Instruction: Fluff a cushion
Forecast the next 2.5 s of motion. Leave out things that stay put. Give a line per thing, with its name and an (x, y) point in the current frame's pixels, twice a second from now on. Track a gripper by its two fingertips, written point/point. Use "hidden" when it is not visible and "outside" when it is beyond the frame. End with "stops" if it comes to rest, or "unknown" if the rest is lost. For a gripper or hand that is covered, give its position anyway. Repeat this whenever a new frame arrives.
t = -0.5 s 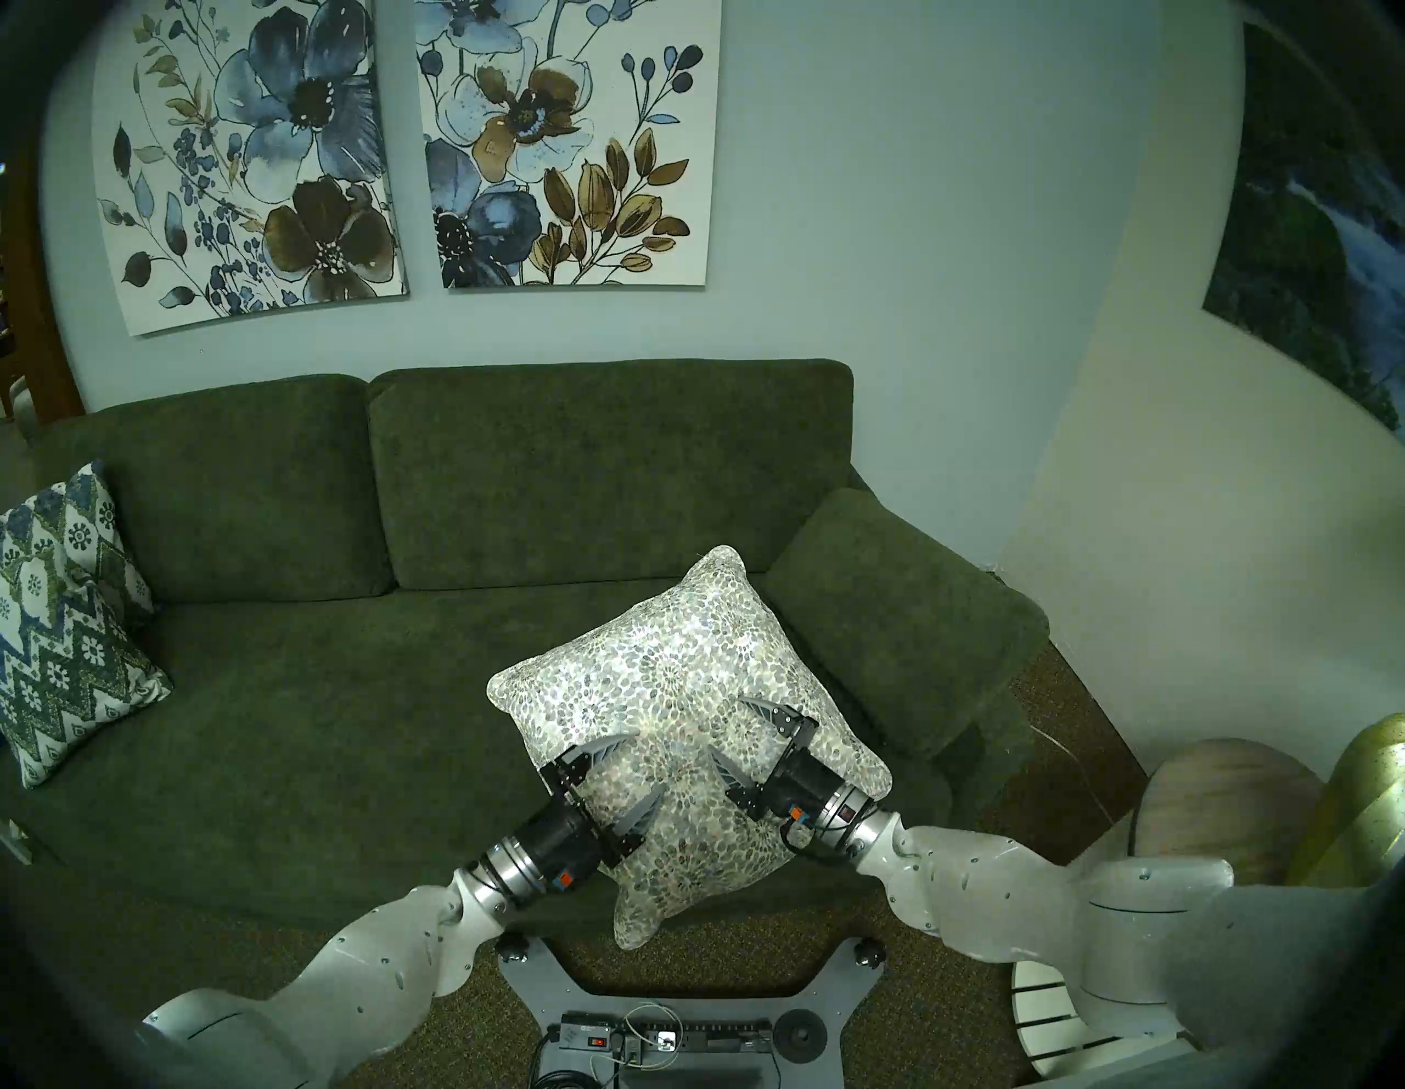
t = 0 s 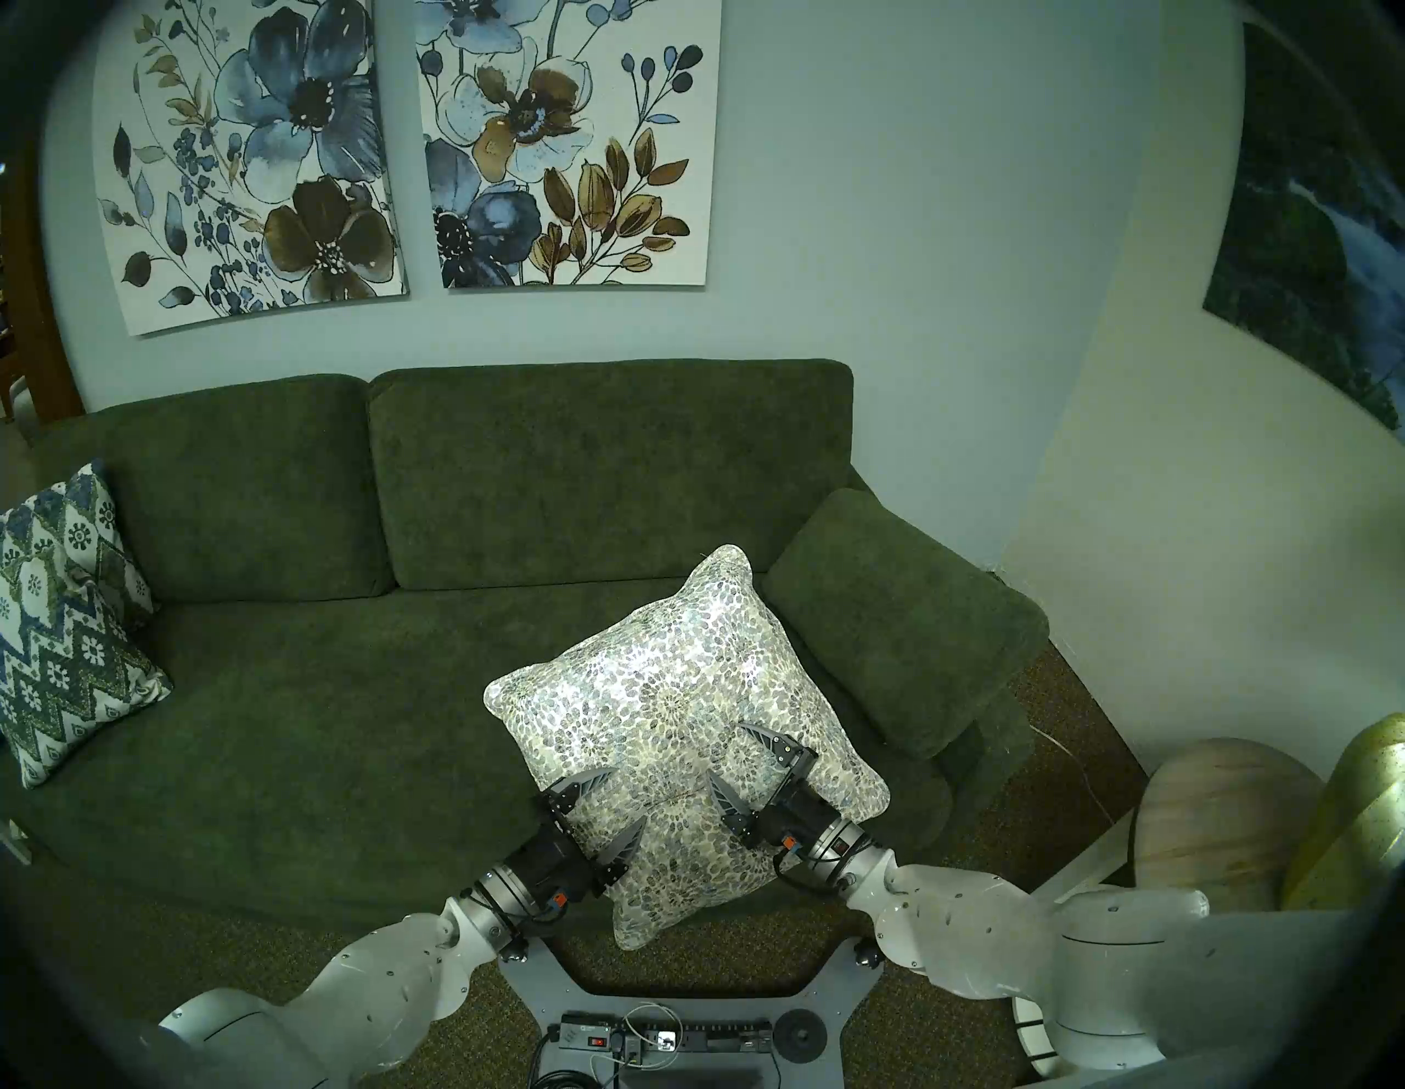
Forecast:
robot's left gripper: (589, 788)/(619, 836) (592, 752)/(624, 798) (583, 621)/(626, 662) (589, 555)/(640, 598) (579, 535)/(635, 580) (575, 557)/(634, 605)
robot's right gripper: (761, 749)/(732, 794) (772, 731)/(740, 773) (769, 643)/(733, 684) (756, 596)/(717, 639) (777, 546)/(736, 590) (810, 524)/(768, 570)

